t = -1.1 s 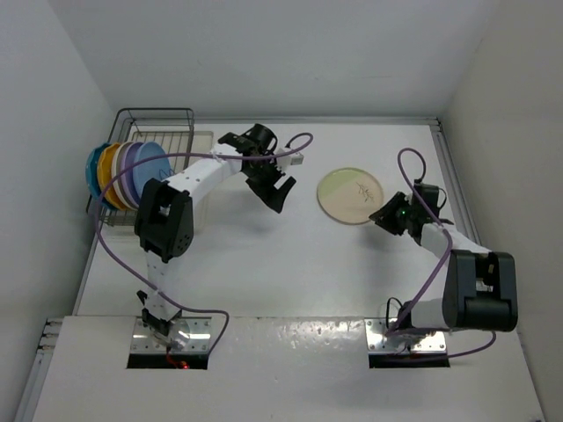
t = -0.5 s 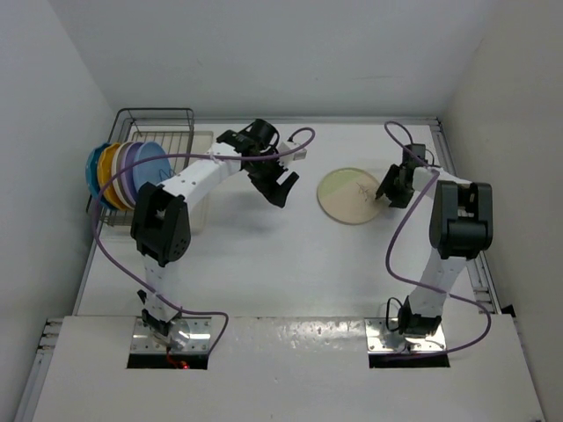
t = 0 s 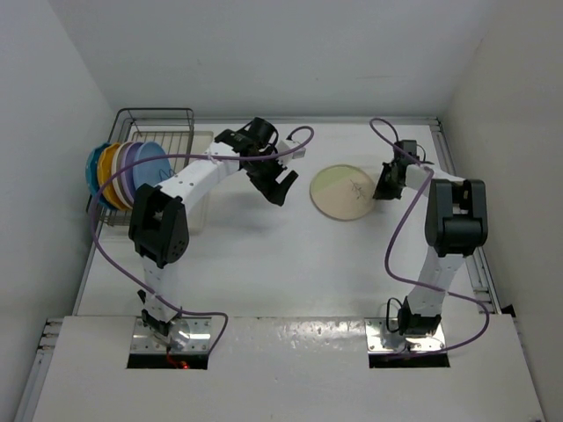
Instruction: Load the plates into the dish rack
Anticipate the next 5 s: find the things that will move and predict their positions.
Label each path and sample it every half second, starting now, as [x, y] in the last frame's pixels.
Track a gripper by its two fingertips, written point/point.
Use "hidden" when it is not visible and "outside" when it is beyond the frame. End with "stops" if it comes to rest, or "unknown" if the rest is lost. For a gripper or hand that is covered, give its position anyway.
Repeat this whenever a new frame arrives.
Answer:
cream and green plate with twig pattern: [343, 193] [326, 211] [322, 222] [321, 222] [296, 202] [266, 176] [238, 150] [148, 107] [148, 121] [151, 148] [155, 168]
robot's left gripper: [268, 187]/[283, 204] [280, 201]/[295, 213] [289, 202]/[297, 208] [295, 216]/[296, 216] [281, 182]/[281, 182] [257, 152]/[257, 152] [218, 114]/[218, 114] [168, 82]/[168, 82] [129, 106]/[129, 106] [131, 121]/[131, 121] [135, 143]/[135, 143]
robot's right gripper: [376, 198]/[376, 198] [357, 217]/[358, 217] [355, 225]/[356, 225] [357, 226]/[358, 226] [350, 220]/[370, 224] [351, 213]/[372, 218] stops

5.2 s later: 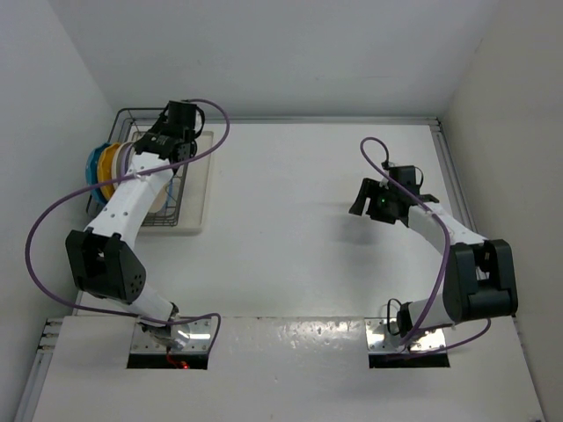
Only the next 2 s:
robot's left gripper: [136, 145]/[136, 145] [143, 154]/[143, 154] [133, 143]/[159, 161] [140, 171]/[172, 187] [158, 232]/[186, 250]
robot's right gripper: [351, 211]/[371, 216] [352, 212]/[373, 217] [353, 213]/[374, 218] [354, 208]/[381, 214] [359, 229]/[386, 238]

